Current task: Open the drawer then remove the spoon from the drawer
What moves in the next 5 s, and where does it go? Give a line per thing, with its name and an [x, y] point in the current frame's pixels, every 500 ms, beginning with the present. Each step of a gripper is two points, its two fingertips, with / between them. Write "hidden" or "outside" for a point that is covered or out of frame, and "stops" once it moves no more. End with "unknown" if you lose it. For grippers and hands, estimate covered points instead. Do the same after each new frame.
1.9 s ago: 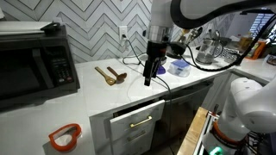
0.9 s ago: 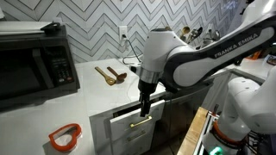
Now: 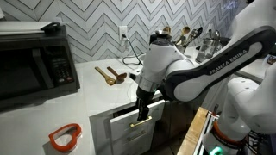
gripper: [137, 105]/[139, 119] [132, 109]/[135, 125] [129, 115]/[133, 131] [129, 113]/[134, 128] [129, 113]/[134, 129] [129, 113]/[133, 129] [126, 115]/[130, 131] [124, 116]/[129, 132] [123, 117]/[127, 132] [126, 126]/[131, 142] [128, 135]/[133, 152]

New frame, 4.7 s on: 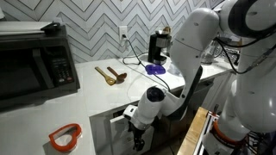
gripper: [129, 132]/[134, 148] [125, 136]/[131, 153] [117, 132]/[122, 149] [109, 122]/[115, 139] [110, 119]/[116, 135] [111, 118]/[118, 133] [112, 117]/[119, 133] [110, 118]/[117, 133] [110, 120]/[117, 135] [110, 120]/[116, 136] [116, 125]/[122, 140]

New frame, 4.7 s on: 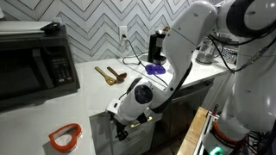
white drawer with gold handle: [138, 119] [141, 123] [143, 126] [145, 128] stops
gripper: [111, 121]/[117, 136] [118, 130]/[124, 146] [119, 135]/[126, 151] [121, 139]/outside [122, 137]/[130, 153] [122, 133]/[130, 150] [122, 121]/[126, 137] [126, 111]/[125, 127] [126, 111]/[125, 126] [134, 110]/[128, 124] [146, 110]/[136, 121]

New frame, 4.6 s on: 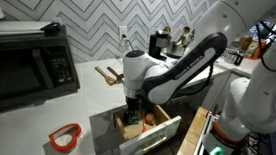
red plastic spoon: [144, 125] [144, 125] [144, 125] [144, 125] [144, 125] [144, 125] [146, 130] [149, 134] stops
wooden spoon: [149, 118] [149, 118] [149, 118] [149, 118] [149, 118] [149, 118] [152, 123] [154, 126] stops
small green box: [131, 119] [131, 119] [131, 119] [131, 119] [131, 119] [131, 119] [133, 123] [135, 126] stops
gripper: [136, 110]/[130, 123] [148, 110]/[139, 121] [152, 109]/[142, 118] [153, 111]/[143, 120] [153, 119]/[144, 128] [155, 123]/[145, 132] [160, 130]/[151, 138] [161, 130]/[152, 139] [156, 125]/[148, 136] [154, 121]/[146, 132] [156, 121]/[146, 130]

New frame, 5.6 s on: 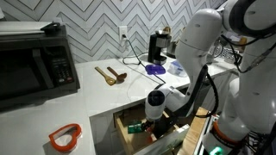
red plastic spoon: [149, 134] [148, 133] [148, 133] [149, 132] [149, 131] [150, 131] [151, 129] [152, 127] [151, 122] [148, 111] [137, 98]
wooden spoon: [154, 127] hidden hidden hidden hidden hidden hidden hidden hidden hidden [138, 88]
gripper: [156, 121]/[146, 129] [154, 121]/[144, 129] [151, 123]/[144, 127] [149, 125]/[148, 125] [151, 124]/[150, 124] [150, 121]/[150, 121] [151, 119]/[151, 119] [151, 118]/[151, 118] [153, 114]/[153, 114] [151, 101]/[151, 101] [141, 89]/[141, 89]

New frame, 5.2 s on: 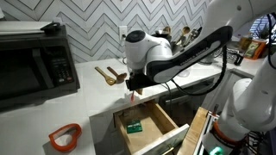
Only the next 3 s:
red plastic spoon: [133, 93] [130, 93] [128, 93] [126, 93] stops
wooden spoon: [138, 88] [136, 88] [134, 89] stops
gripper: [138, 88]/[138, 88] [134, 87]/[134, 87] [133, 87]/[131, 87] [135, 84]/[125, 87] [136, 79]/[122, 82] [137, 77]/[123, 79] [138, 76]/[124, 78]

